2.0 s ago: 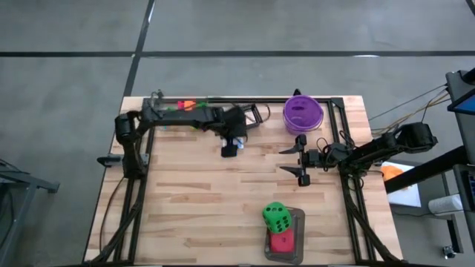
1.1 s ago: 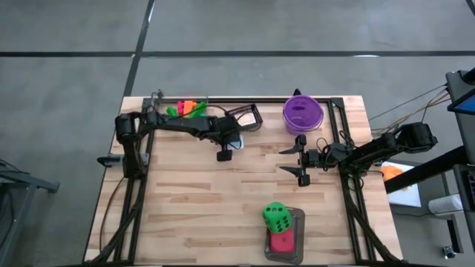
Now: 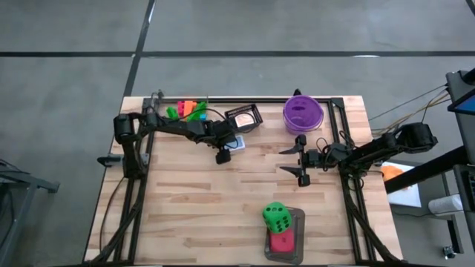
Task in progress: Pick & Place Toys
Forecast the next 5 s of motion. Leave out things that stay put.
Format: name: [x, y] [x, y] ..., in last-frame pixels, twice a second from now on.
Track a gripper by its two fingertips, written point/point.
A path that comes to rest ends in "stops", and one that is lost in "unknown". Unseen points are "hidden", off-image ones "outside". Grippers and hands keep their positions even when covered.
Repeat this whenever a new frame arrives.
blue playing card deck: [234, 143] [235, 145] [235, 146] [236, 147] [237, 140] [238, 128] [239, 116] [240, 115] [242, 118] stops
robot's left gripper: [225, 143]/[228, 154] [225, 145]/[228, 158] [225, 145]/[228, 157] [226, 145]/[229, 157] [232, 148]/[235, 161] [240, 145]/[243, 158] [233, 115]/[238, 127] [234, 111]/[238, 122] [233, 111]/[238, 125] [232, 109]/[237, 125] [208, 154]/[202, 176]

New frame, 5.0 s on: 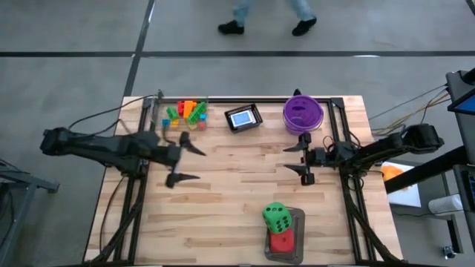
robot's left gripper: [208, 154]/[202, 176] [188, 171]/[180, 193] [181, 179]/[169, 200] [184, 175]/[174, 196] stops
robot's right gripper: [283, 165]/[282, 151] [293, 164]/[291, 150] [307, 165]/[304, 151] [304, 170]/[301, 156] [300, 167]/[299, 154] [297, 169]/[296, 156] stops

